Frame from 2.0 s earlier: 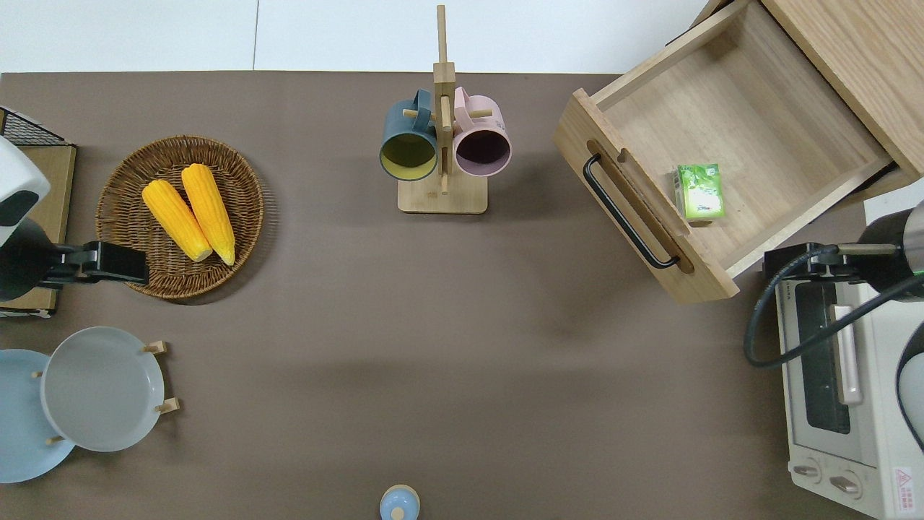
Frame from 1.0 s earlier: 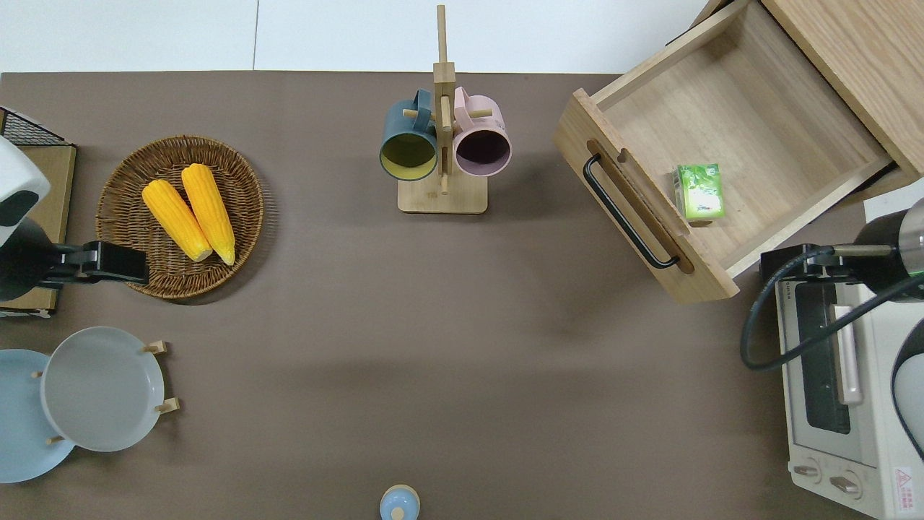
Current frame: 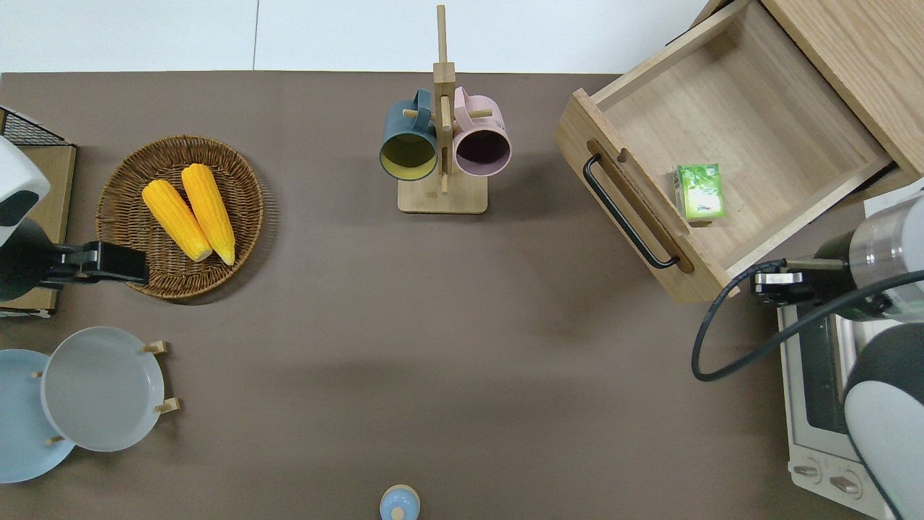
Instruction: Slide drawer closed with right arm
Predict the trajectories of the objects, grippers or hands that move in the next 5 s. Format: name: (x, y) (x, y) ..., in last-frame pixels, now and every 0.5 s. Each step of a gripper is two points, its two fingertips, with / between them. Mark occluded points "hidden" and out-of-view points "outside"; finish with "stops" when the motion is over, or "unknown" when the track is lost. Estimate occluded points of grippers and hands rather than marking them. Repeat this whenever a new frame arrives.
robot's right gripper: (776, 298)/(763, 297) (733, 310)/(732, 310) (669, 320)/(669, 320) (613, 321)/(613, 320) (602, 306)/(601, 305) (594, 301)/(593, 301) (589, 295)/(589, 294) (596, 283)/(596, 282) (599, 267)/(599, 267) (598, 262)/(598, 261) (606, 250)/(605, 249)

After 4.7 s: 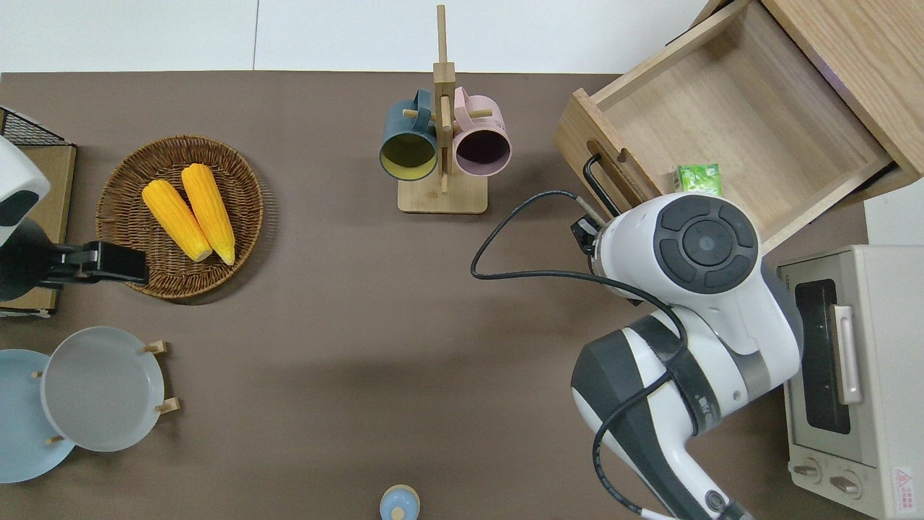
wooden drawer with black handle: (719, 147) (719, 147) (733, 138) (751, 126) (780, 106) (815, 83) (842, 66) (854, 58) (865, 51) stops
small green carton: (700, 192) hidden hidden hidden (770, 143) (789, 129) (818, 109) (831, 100) hidden hidden hidden
robot's right gripper: (599, 260)/(598, 259) (611, 242)/(611, 241) (626, 226)/(625, 225) (649, 214)/(648, 213) (683, 198)/(683, 198) (715, 185)/(715, 185) (741, 176)/(740, 175) (769, 169)/(769, 168) (777, 167)/(777, 167) stops

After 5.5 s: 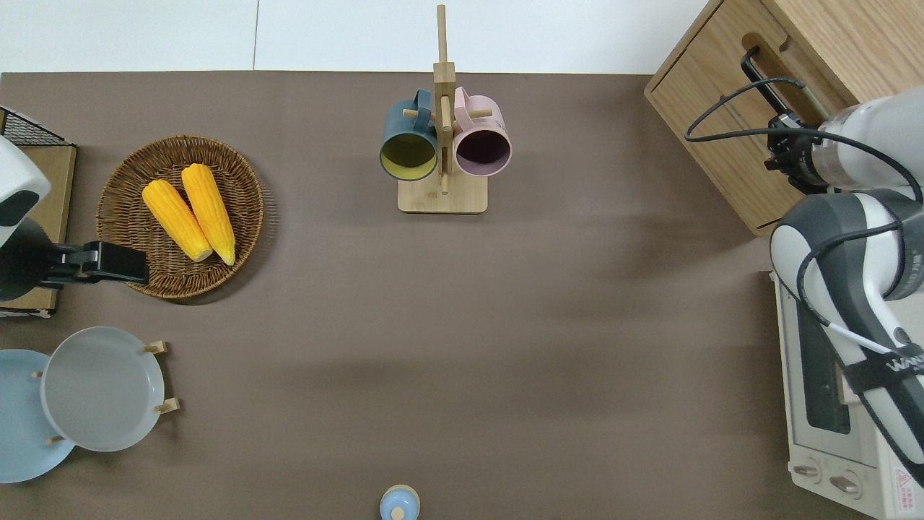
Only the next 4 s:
robot's right gripper: (762, 160)/(762, 160) (723, 182)/(723, 181) (724, 209)/(724, 209) (724, 233)/(723, 233) (756, 248)/(710, 245) (777, 250)/(704, 257) (792, 256)/(717, 264) (802, 263)/(727, 270) (806, 264)/(731, 272)

